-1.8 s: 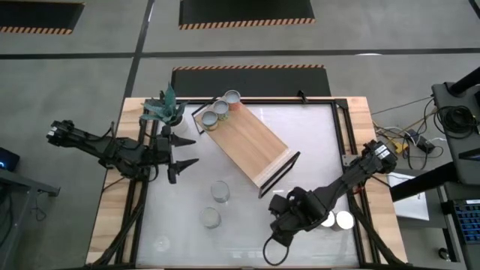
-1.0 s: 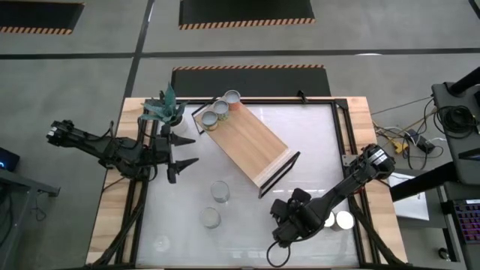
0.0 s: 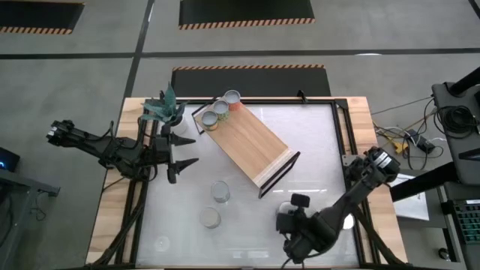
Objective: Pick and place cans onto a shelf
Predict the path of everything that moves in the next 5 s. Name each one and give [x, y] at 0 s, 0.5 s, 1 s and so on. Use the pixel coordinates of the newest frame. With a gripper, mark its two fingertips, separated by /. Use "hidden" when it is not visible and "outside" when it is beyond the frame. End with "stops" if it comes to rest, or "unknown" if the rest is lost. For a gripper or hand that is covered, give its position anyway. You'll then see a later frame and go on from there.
can with blue-green label: [210, 218] [210, 218] [210, 218] [210, 218] [210, 218] [210, 218] [210, 218] [210, 218] [210, 218] [214, 209] [223, 186]
silver can: [286, 210] [285, 210] [283, 209] [286, 206] [291, 201] stops
robot's left gripper: [196, 142]/[199, 158] [196, 142]/[199, 158] [197, 142]/[200, 158] [197, 143]/[200, 158] [197, 143]/[200, 159] [208, 166]/[209, 181] [204, 196]/[203, 212] [209, 218]/[205, 231] [207, 221]/[207, 224] [207, 223]/[207, 223] [209, 218]/[209, 218]
robot's right gripper: [285, 220]/[285, 219] [282, 223]/[284, 213] [280, 218]/[281, 214] [281, 221]/[281, 221] [284, 215]/[284, 215] [284, 202]/[284, 202] [288, 182]/[288, 182] stops

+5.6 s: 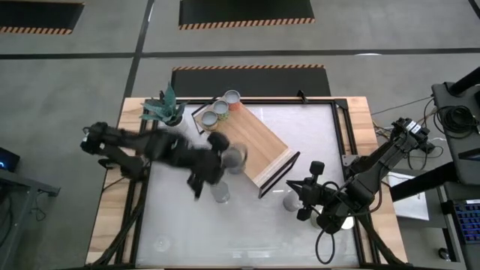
can with blue-green label: [235, 158] [238, 144] stops
robot's left gripper: [225, 165]/[225, 165] [231, 144]/[231, 144] [232, 145]/[232, 145] [231, 147]/[231, 147] [231, 143]/[228, 150] [222, 160]/[221, 163] [231, 157]/[231, 157] [230, 155]/[230, 155] [230, 149]/[230, 149] [224, 143]/[224, 143] [229, 150]/[229, 150]
robot's right gripper: [287, 182]/[287, 182] [287, 182]/[287, 181] [287, 182]/[287, 182] [287, 182]/[287, 182] [285, 180]/[285, 180] [269, 147]/[269, 147] [251, 119]/[251, 119] [241, 124]/[241, 124] [244, 134]/[244, 134] [248, 144]/[248, 144] [243, 134]/[243, 134]

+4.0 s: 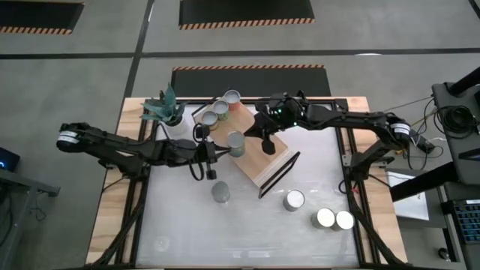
can with blue-green label: [236, 143] [236, 143] [235, 143] [234, 142] [233, 141] [232, 140] [232, 140] [231, 139] [229, 138] stops
robot's left gripper: [230, 149]/[230, 149] [224, 143]/[224, 143] [229, 150]/[229, 150] [222, 142]/[222, 142] [224, 146]/[224, 146] [222, 142]/[222, 142] [223, 144]/[223, 144] [219, 147]/[219, 147] [213, 139]/[213, 139] [217, 135]/[217, 135] [223, 131]/[223, 131]
robot's right gripper: [244, 134]/[244, 134] [248, 144]/[248, 144] [243, 134]/[243, 134] [245, 144]/[245, 144] [242, 142]/[242, 142] [241, 142]/[241, 142] [240, 134]/[240, 134] [243, 138]/[243, 138] [240, 137]/[240, 137] [238, 138]/[238, 138] [233, 145]/[233, 145]

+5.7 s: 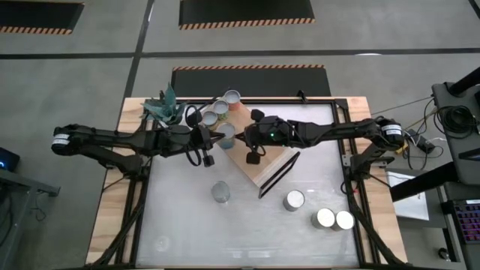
robot's left gripper: [224, 135]/[224, 135] [211, 132]/[211, 132] [206, 134]/[206, 134] [205, 134]/[205, 134] [205, 134]/[205, 134] [206, 135]/[206, 135] [206, 135]/[206, 135] [206, 135]/[206, 135] [206, 138]/[206, 138] [207, 152]/[207, 152] [205, 166]/[205, 166]
robot's right gripper: [236, 135]/[236, 135] [239, 129]/[239, 129] [223, 130]/[223, 130] [227, 135]/[227, 135] [231, 133]/[231, 132] [225, 134]/[225, 134] [225, 129]/[225, 129] [226, 125]/[226, 125] [224, 129]/[224, 129] [238, 173]/[238, 173] [277, 197]/[277, 197]

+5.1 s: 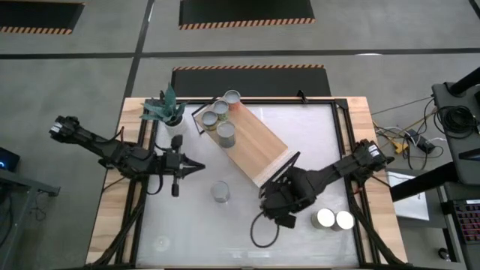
silver can: hidden hidden hidden [293, 200] [293, 201] [293, 201] [290, 207] [285, 219] [274, 201] [262, 176] [253, 155]
robot's right gripper: [286, 198]/[286, 198] [292, 204]/[296, 197] [295, 201]/[304, 186] [293, 202]/[306, 190] [291, 208]/[303, 195] [290, 208]/[302, 195] [291, 207]/[301, 197] [288, 221]/[298, 209] [265, 198]/[272, 183] [259, 154]/[269, 142] [254, 157]/[264, 144]

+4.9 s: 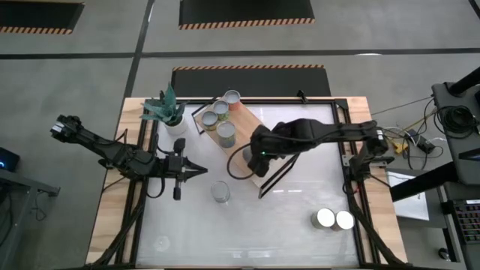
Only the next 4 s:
robot's left gripper: [207, 170]/[207, 170] [207, 170]/[207, 170] [210, 171]/[210, 171] [233, 181]/[233, 181] [252, 177]/[252, 177] [253, 163]/[253, 163] [249, 161]/[249, 161] [242, 160]/[242, 160] [232, 166]/[232, 166]
robot's right gripper: [255, 157]/[265, 144] [253, 157]/[264, 143] [253, 153]/[262, 138] [271, 139]/[273, 135] [266, 136]/[266, 136] [262, 147]/[262, 147] [264, 153]/[264, 153] [263, 163]/[263, 163] [264, 163]/[264, 163]

